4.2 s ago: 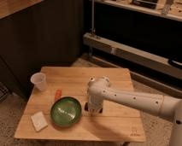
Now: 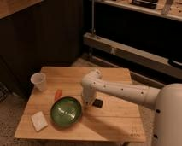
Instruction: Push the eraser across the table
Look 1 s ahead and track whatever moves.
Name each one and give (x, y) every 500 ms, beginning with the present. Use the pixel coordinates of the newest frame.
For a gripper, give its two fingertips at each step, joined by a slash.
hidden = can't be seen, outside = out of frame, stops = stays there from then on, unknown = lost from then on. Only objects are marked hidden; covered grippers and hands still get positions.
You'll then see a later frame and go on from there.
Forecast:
black eraser: (94, 102) (97, 99) (99, 97)
robot's right gripper: (86, 106)/(84, 106) (90, 103)/(89, 103) (93, 102)/(91, 102)

